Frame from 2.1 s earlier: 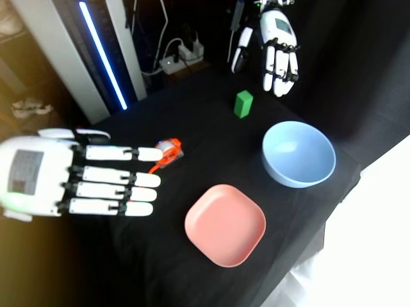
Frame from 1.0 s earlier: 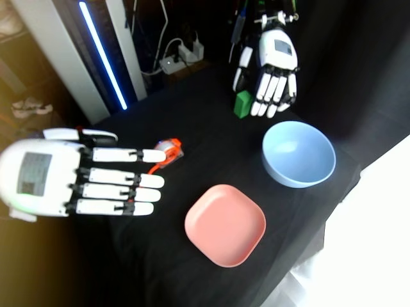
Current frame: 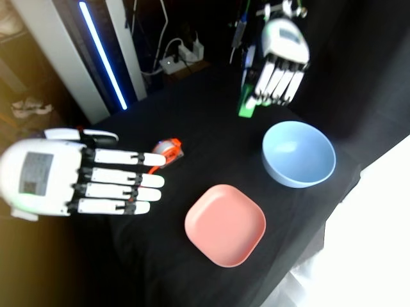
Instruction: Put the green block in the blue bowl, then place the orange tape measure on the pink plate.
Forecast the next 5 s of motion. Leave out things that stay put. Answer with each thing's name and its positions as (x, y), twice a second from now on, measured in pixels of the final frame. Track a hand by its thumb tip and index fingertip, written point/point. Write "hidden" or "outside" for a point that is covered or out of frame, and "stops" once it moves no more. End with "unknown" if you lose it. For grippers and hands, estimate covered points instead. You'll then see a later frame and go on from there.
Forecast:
green block: (247, 101) (292, 113) (292, 134) (291, 154) (291, 162) stops
orange tape measure: (168, 153) (168, 153) (168, 153) (168, 153) (168, 153) (168, 153) (168, 153) (167, 153) (164, 159) (174, 171) (179, 176)
left robot hand: (117, 139)/(164, 160) (120, 140)/(167, 163) (123, 138)/(171, 158) (126, 135)/(175, 153) (132, 128)/(182, 141) (141, 116)/(192, 124) (150, 129)/(193, 143) (158, 136)/(184, 141) (156, 140)/(182, 144) (156, 134)/(182, 138) (160, 130)/(197, 135)
right robot hand: (243, 90)/(249, 106) (285, 100)/(298, 120) (271, 101)/(293, 121) (257, 102)/(288, 122) (243, 93)/(277, 112) (229, 77)/(263, 93) (226, 77)/(261, 95) stops

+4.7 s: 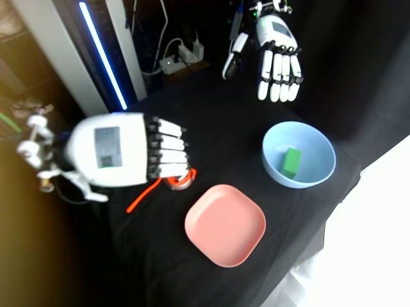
orange tape measure: (179, 176) (179, 176) (179, 176) (179, 176) (179, 175) (177, 173) (177, 167) hidden hidden hidden (218, 221)
left robot hand: (156, 131)/(183, 134) (163, 130)/(207, 136) (163, 148)/(202, 157) (168, 154)/(205, 159) (169, 159)/(202, 164) (168, 160)/(198, 166) (166, 155)/(198, 159) (190, 171)/(220, 177) (207, 197)/(235, 207) (208, 199)/(252, 214) (204, 168)/(274, 190)

